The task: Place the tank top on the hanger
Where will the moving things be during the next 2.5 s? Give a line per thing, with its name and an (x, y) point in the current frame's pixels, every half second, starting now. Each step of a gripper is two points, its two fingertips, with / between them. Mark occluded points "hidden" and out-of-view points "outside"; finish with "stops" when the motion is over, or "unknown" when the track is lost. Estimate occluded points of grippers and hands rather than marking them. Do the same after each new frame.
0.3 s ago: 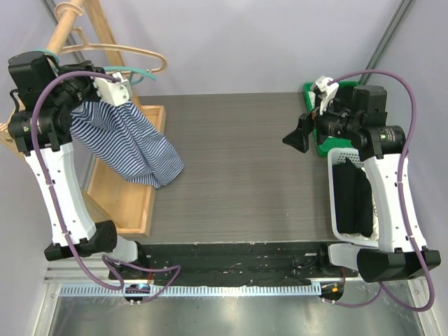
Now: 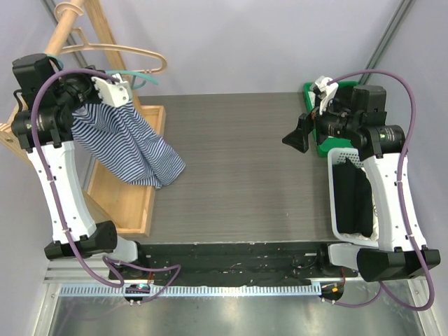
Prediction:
teal hanger: (85, 81) (87, 88) (86, 92) stops
robot's left gripper: (95, 69)/(96, 72) (100, 76)/(102, 81) (106, 66)/(123, 99) (128, 74)/(142, 107) (164, 98)/(176, 132) (193, 154)/(201, 181)
robot's right gripper: (284, 139)/(300, 124) (283, 139)/(299, 124) (283, 140)/(299, 124) (284, 140)/(300, 124) (285, 142)/(302, 125) (298, 159)/(316, 139)

